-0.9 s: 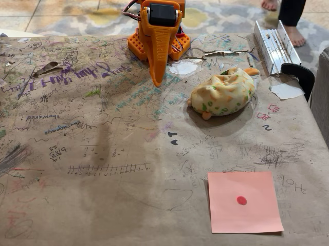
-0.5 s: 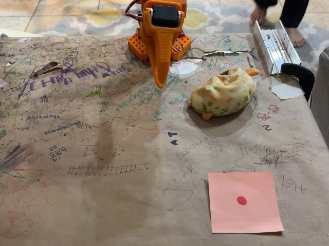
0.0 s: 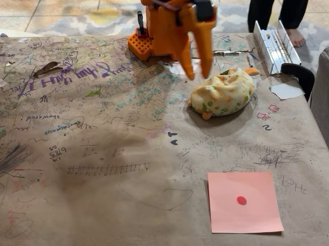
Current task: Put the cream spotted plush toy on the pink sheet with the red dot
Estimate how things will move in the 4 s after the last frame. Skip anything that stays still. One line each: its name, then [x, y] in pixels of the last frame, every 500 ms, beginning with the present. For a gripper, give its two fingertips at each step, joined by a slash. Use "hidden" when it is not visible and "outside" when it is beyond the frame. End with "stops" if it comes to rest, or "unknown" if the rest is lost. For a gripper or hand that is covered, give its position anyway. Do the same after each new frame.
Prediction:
cream spotted plush toy: [223, 93] [223, 93] [215, 51] [208, 9] [211, 70] [216, 155] [218, 207] stops
gripper: [194, 79]/[200, 78] [189, 74]/[216, 80] [228, 98]/[232, 99] [213, 25]/[213, 25] outside [233, 28]/[239, 26] [213, 65]/[226, 64] [200, 97]/[200, 97] [193, 86]/[193, 86]

